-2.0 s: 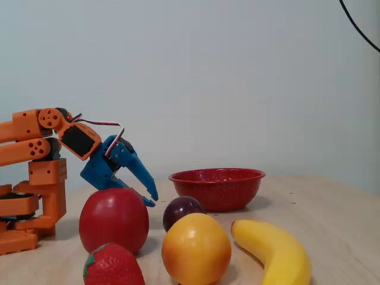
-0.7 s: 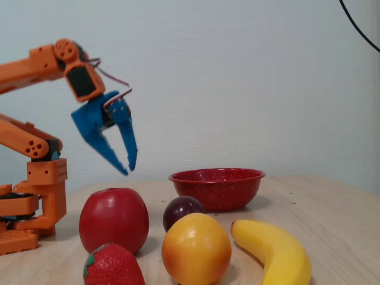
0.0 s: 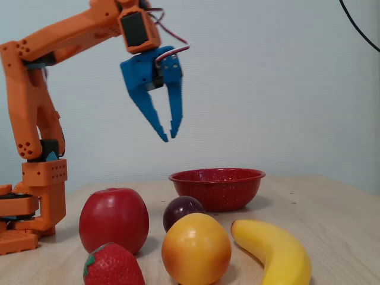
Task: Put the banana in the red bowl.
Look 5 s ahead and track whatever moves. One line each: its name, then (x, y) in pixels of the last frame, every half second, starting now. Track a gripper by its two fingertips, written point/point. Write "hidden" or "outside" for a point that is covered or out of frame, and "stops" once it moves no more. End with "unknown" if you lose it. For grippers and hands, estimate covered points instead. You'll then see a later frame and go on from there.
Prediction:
yellow banana: (278, 253) (278, 253) (278, 253) (278, 253) (278, 253) (278, 253) (278, 253) (278, 253) (278, 253) (273, 253) (264, 254)
yellow-orange peach: (197, 250) (197, 250) (197, 250) (196, 250) (194, 250) (192, 251) stops
blue gripper: (167, 141)/(173, 137) (201, 164)/(238, 157) (229, 199)/(313, 163) (232, 232)/(328, 190) (239, 250)/(338, 205) (249, 270)/(347, 222) (251, 276)/(349, 227) (248, 274)/(344, 227) (247, 274)/(334, 239) (246, 273)/(312, 254) (245, 272)/(295, 263)

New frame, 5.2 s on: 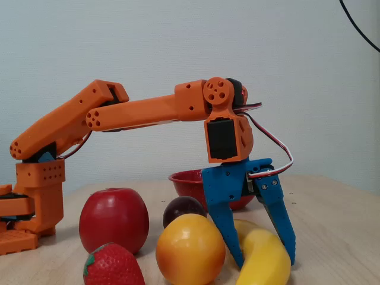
yellow banana: (260, 254) (246, 201) (232, 148) (217, 110) (199, 137) (205, 156) (216, 170) (221, 170) (221, 170) (216, 170) (214, 172)
blue gripper: (245, 271)/(292, 264) (234, 216)/(276, 206) (223, 160)/(259, 148) (211, 121)/(240, 106) (197, 149)/(218, 131) (202, 162)/(217, 149) (213, 166)/(218, 161) (201, 132)/(205, 127) (173, 158)/(176, 151) (174, 180)/(176, 173) (164, 195)/(166, 189)

